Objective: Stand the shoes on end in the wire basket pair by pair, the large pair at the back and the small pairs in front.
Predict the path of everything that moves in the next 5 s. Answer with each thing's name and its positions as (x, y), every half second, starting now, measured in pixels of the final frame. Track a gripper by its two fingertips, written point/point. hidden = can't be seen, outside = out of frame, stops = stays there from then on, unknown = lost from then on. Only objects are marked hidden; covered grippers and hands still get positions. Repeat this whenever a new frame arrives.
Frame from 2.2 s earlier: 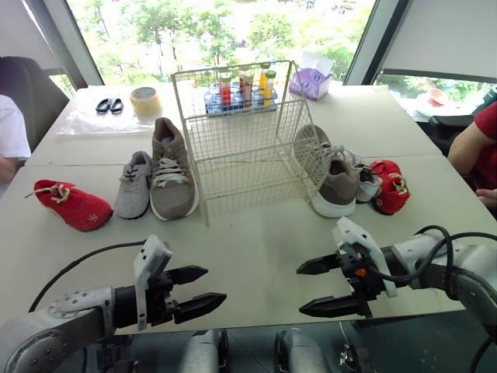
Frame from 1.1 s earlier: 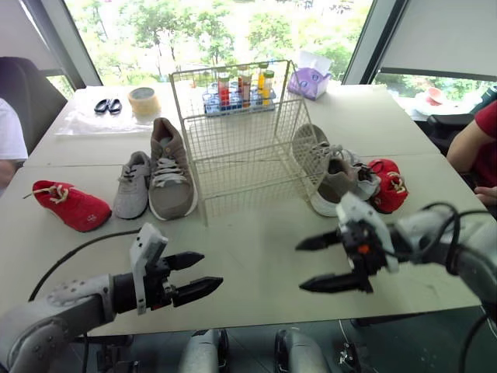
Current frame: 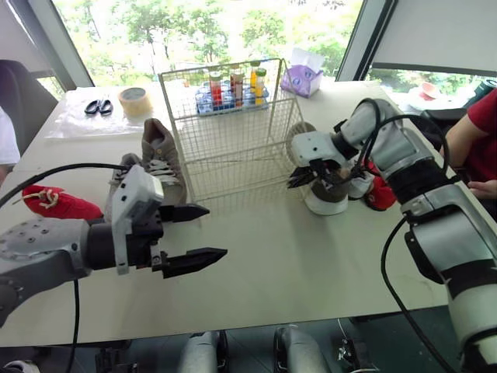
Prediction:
white wire basket: (236, 139) (240, 139) (242, 138) (245, 139) (249, 140) (246, 141) (243, 142) (241, 141) stops
large brown sneaker: (318, 169) (319, 169) (319, 169) (321, 170) (323, 171) (321, 172) (319, 172) (335, 136) (346, 42) (247, 33) (206, 51)
left gripper: (210, 211)/(228, 251) (217, 220)/(234, 257) (222, 225)/(238, 260) (228, 223)/(245, 254) (233, 220)/(253, 246) (234, 222)/(255, 247) (235, 224)/(256, 248) (235, 213)/(253, 235) (161, 82)/(174, 103) (101, 1)/(112, 15) (125, 12)/(137, 23)
right gripper: (289, 177)/(287, 186) (282, 183)/(279, 191) (275, 179)/(275, 197) (307, 160)/(296, 185) (355, 149)/(328, 164) (346, 159)/(327, 169) (338, 169)/(325, 174) (354, 140)/(345, 145) outside (276, 16)/(273, 37) (268, 29)/(263, 52)

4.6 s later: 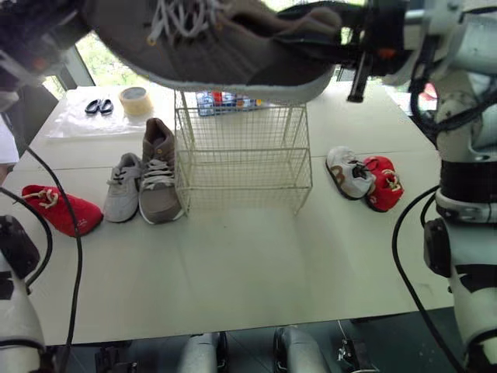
large brown sneaker: (215, 43) (203, 53) (163, 19) (186, 20) (209, 22) (222, 19) (241, 27) (265, 45) (265, 71) (263, 88) (270, 88)
left gripper: (97, 0)/(109, 12) (132, 16)/(144, 26) (101, 9)/(109, 13) (131, 20)/(139, 22) (161, 31)/(168, 32) (184, 45)/(192, 46) (181, 84)/(197, 88) (163, 138)/(191, 145) (163, 151)/(192, 158) (162, 147)/(189, 152) (156, 139)/(179, 141)
right gripper: (276, 16)/(273, 37) (266, 33)/(260, 56) outside outside (286, 0)/(273, 0) (297, 0)/(285, 0) (298, 4)/(287, 9) (290, 10)/(281, 24) (291, 29)/(275, 53) (312, 34)/(290, 66) (331, 51)/(312, 87)

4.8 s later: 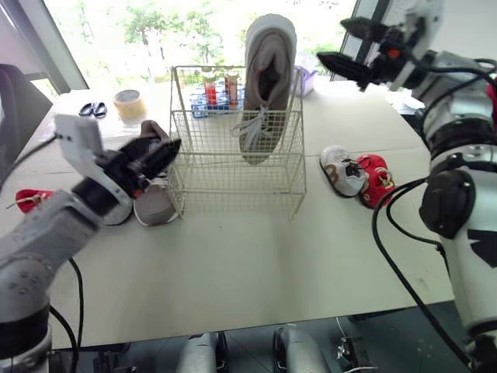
white wire basket: (237, 141) (243, 140) (249, 139) (254, 139) (259, 138) (262, 138) (262, 138) stops
large brown sneaker: (267, 89) (274, 88) (281, 86) (287, 86) (293, 86) (297, 85) (297, 85) (298, 86) (298, 88) stops
large brown sneaker: (155, 175) (159, 172) (163, 170) (167, 114) (170, 44) (196, 11) (233, 34) (236, 55) (239, 67) (243, 79) (243, 87)
small white sneaker: (342, 172) (348, 172) (354, 173) (358, 174) (361, 175) stops
small white sneaker: (117, 191) (123, 188) (129, 185) (132, 182) (136, 180) stops
small red shoe: (375, 181) (380, 183) (386, 185) (390, 186) (395, 188) (398, 189) (399, 189) (398, 189) stops
left gripper: (155, 138)/(182, 140) (158, 139)/(175, 143) (161, 140)/(168, 146) outside outside outside outside (202, 21)/(218, 24) (199, 75)/(221, 79) (196, 129)/(224, 134) (199, 164)/(230, 171)
right gripper: (340, 23)/(316, 54) (316, 95)/(306, 136) (292, 167)/(296, 217) (297, 166)/(300, 217) (309, 146)/(308, 197) (321, 135)/(315, 186) (325, 138)/(316, 189) (332, 137)/(322, 183) (357, 133)/(341, 164) (383, 128)/(361, 144) (392, 131)/(369, 139)

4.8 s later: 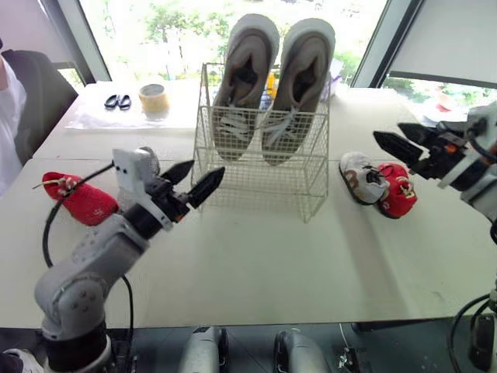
white wire basket: (262, 141) (259, 142) (256, 143) (254, 144) (253, 144) (252, 144) (250, 143) (249, 142) stops
large brown sneaker: (299, 91) (295, 92) (291, 93) (289, 94) (288, 94) (287, 94) (285, 93) (283, 91) stops
large brown sneaker: (245, 86) (242, 88) (239, 90) (236, 92) (235, 92) (234, 92) (232, 91) (230, 89) (227, 88) stops
small white sneaker: (362, 178) (360, 176) (358, 175) (357, 174) (355, 174) (353, 174) hidden hidden hidden (247, 37) (233, 46)
small white sneaker: (139, 181) (138, 183) (137, 185) (135, 186) (134, 186) (133, 186) (132, 187) (130, 188) (128, 188) stops
small red shoe: (395, 190) (394, 188) (393, 187) (391, 186) (390, 186) (388, 185) stops
left gripper: (194, 161)/(225, 167) (206, 170)/(237, 178) (219, 179)/(249, 189) (226, 183)/(256, 195) (227, 181)/(257, 192) (227, 178)/(258, 189) (194, 119)/(219, 128) (153, 44)/(171, 51) (139, 0)/(154, 3) (165, 0)/(179, 1) (179, 6)/(190, 8)
right gripper: (398, 125)/(373, 133) (384, 141)/(363, 149) (371, 156)/(352, 165) (362, 166)/(346, 175) (360, 168)/(345, 176) (358, 169)/(343, 176) outside outside outside (291, 28)/(269, 57) (282, 36)/(260, 70)

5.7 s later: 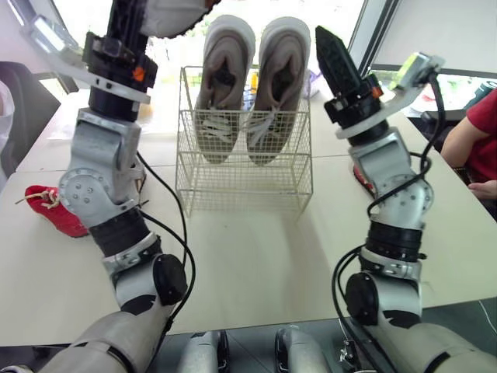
large brown sneaker: (279, 90) (281, 90) (283, 90) (283, 90) (283, 90) (282, 89) (281, 89) (280, 89) (281, 88) (285, 87) (289, 87)
small white sneaker: (186, 2) (216, 15) (236, 23) (242, 22) (250, 42) (259, 75) (269, 108) (278, 141) (278, 141) (281, 141) (284, 141)
small white sneaker: (125, 189) (127, 188) (128, 187) (128, 187) (128, 187) (127, 188) (126, 188) (125, 188) (125, 187) (126, 186) (99, 109)
left gripper: (132, 0)/(142, 0) (161, 12)/(170, 11) (181, 33)/(190, 31) (188, 68)/(199, 65) (188, 94)/(202, 92) (184, 115)/(202, 114) (181, 136)/(201, 137) (177, 157)/(201, 159) (103, 137)/(130, 138) (137, 155)/(142, 164) (86, 78)/(95, 82)
right gripper: (323, 29)/(317, 26) (314, 11)/(303, 10) (312, 0)/(299, 0) (322, 0)/(310, 0) (322, 6)/(312, 14) (316, 16)/(308, 38) (309, 26)/(304, 61) (303, 36)/(300, 85) (302, 68)/(318, 131) (260, 192)/(280, 253) (282, 153)/(292, 206)

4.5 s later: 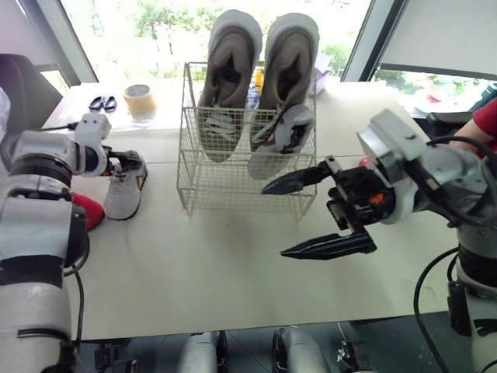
large brown sneaker: (230, 85) (234, 85) (238, 85) (235, 86) (239, 87) (240, 87) (239, 88) (237, 89) (236, 89) stops
small white sneaker: (126, 186) (99, 109) (71, 33) (190, 31) (211, 82) (218, 111) (219, 131) (218, 136) (217, 137) stops
left gripper: (137, 155)/(142, 164) (86, 78)/(95, 82) (35, 0)/(48, 0) (162, 0)/(176, 0) (191, 58)/(207, 57) (200, 91)/(217, 89) (185, 94)/(219, 109) (199, 129)/(233, 145) (221, 172)/(249, 186) (242, 190)/(271, 213) (242, 190)/(270, 214)
right gripper: (260, 192)/(280, 253) (282, 153)/(292, 206) (304, 115)/(305, 159) (309, 131)/(313, 165) (309, 162)/(308, 196) (308, 166)/(306, 200) (303, 165)/(303, 196) (353, 161)/(339, 184) (417, 157)/(386, 169) (424, 184)/(392, 193) (420, 198)/(390, 201)

